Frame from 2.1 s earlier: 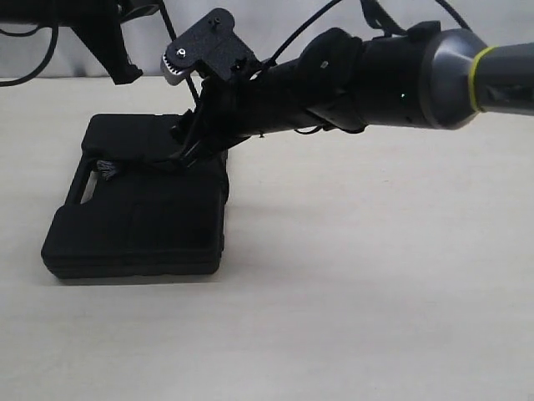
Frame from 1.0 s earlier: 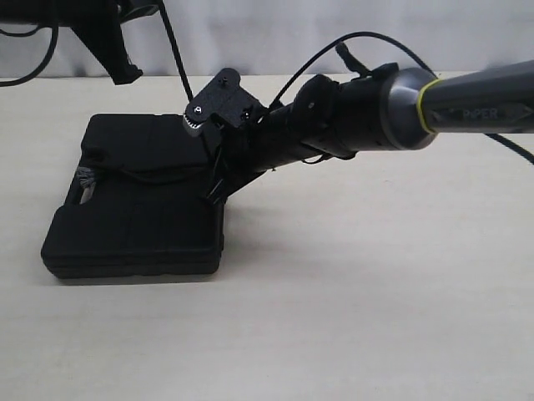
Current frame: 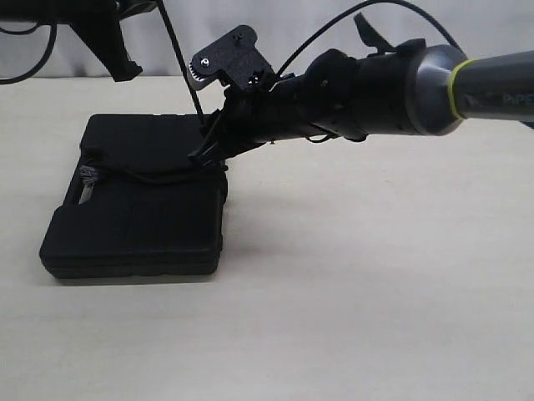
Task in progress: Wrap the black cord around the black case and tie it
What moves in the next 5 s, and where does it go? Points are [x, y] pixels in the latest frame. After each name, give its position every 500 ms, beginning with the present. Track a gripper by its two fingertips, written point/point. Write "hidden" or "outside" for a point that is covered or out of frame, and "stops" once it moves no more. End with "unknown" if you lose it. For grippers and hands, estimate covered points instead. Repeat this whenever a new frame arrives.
black cord: [184, 139] [184, 139] [184, 139] [186, 139] [192, 140] [204, 143] [203, 142] [199, 142] [204, 142] [218, 145] [218, 145]
robot's left gripper: outside outside outside outside outside/[166, 15] [177, 76]/[183, 114] [182, 149]/[183, 180] [180, 157]/[184, 182] [149, 182]/[149, 182] [135, 145]/[143, 163] [149, 160]/[151, 171]
robot's right gripper: [203, 135]/[224, 119] [190, 118]/[228, 93] [191, 127]/[218, 113] [203, 129]/[207, 127] [233, 122]/[236, 120] [241, 124]/[244, 122] [228, 116]/[231, 115] [208, 117]/[211, 116] [228, 110]/[231, 110] [249, 110]/[252, 109] [248, 110]/[251, 110]

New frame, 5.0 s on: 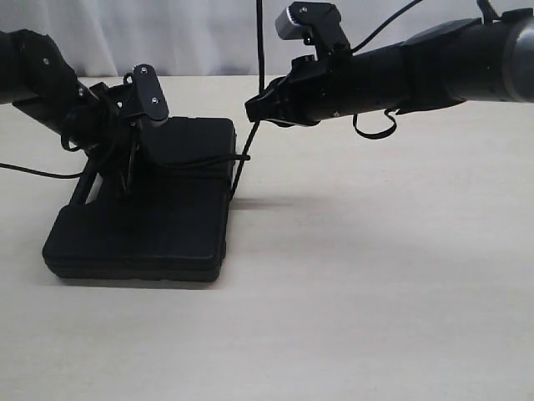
black plastic case: [143, 200] [135, 196] [134, 196] [132, 196] [131, 196] [131, 196] [131, 196] [131, 196] [147, 193] [165, 190] [176, 188]
black cord: [218, 145] [215, 149] [214, 152] [213, 156] [212, 159] [215, 160] [219, 160] [219, 160] [226, 157] [235, 152] [242, 149]
robot's left gripper: [149, 160]/[151, 171] [114, 165]/[115, 170] [109, 166]/[110, 170] [108, 167]/[109, 171] [107, 164]/[109, 173] [107, 164]/[109, 173] [105, 158]/[109, 177] [103, 151]/[109, 179] [97, 145]/[107, 172] [62, 123]/[80, 148] [69, 144]/[88, 166]
robot's right gripper: [248, 110]/[251, 110] [260, 120]/[263, 120] [297, 139]/[316, 133] [270, 169]/[292, 143] [251, 168]/[268, 138] [274, 163]/[276, 160] [292, 163]/[294, 161] [293, 154]/[294, 151] [295, 152]/[296, 150] [296, 118]/[298, 116] [261, 110]/[264, 108]

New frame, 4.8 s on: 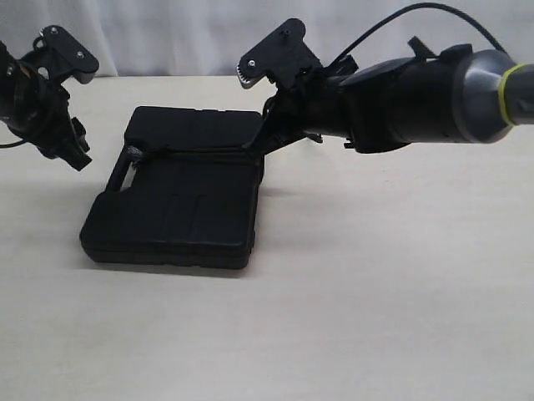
black plastic case: [176, 188] [177, 189] [177, 190] [178, 190] [178, 190] [178, 190] [178, 190] [181, 190] [184, 190] stops
black cord: [240, 150] [245, 148] [249, 147] [254, 146] [254, 146] [254, 147] [254, 147] [260, 150] [266, 154] [272, 157] [274, 165]
robot's left gripper: [66, 133]/[85, 155] [69, 145]/[88, 166] [69, 144]/[88, 165] [69, 143]/[88, 164] [70, 140]/[89, 161] [70, 139]/[90, 160] [72, 132]/[92, 154] [72, 133]/[91, 155] [71, 134]/[91, 156] [73, 130]/[92, 151] [74, 129]/[94, 150]
robot's right gripper: [271, 108]/[273, 106] [295, 110]/[297, 108] [339, 138]/[359, 120] [358, 137]/[381, 126] [333, 137]/[359, 120] [331, 146]/[347, 133] [375, 138]/[377, 136] [318, 158]/[346, 130] [367, 142]/[369, 140] [367, 180]/[369, 178] [372, 205]/[373, 203]

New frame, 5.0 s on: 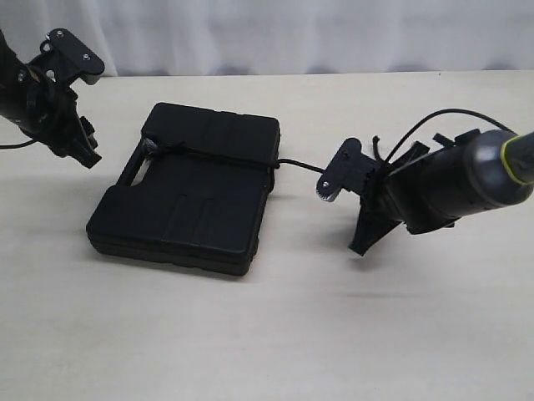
robot's left gripper: [74, 129]/[94, 150] [74, 129]/[95, 150] [74, 129]/[95, 150] [74, 129]/[95, 150] [74, 129]/[95, 150] [75, 129]/[95, 150] [75, 127]/[95, 148] [72, 115]/[90, 134] outside outside outside
robot's right gripper: [372, 205]/[373, 203] [359, 218]/[378, 188] [320, 177]/[336, 160] [320, 186]/[322, 184] [320, 210]/[322, 207] [337, 205]/[358, 175] [344, 186]/[371, 157] [332, 143]/[335, 140] [336, 79]/[340, 77] outside outside

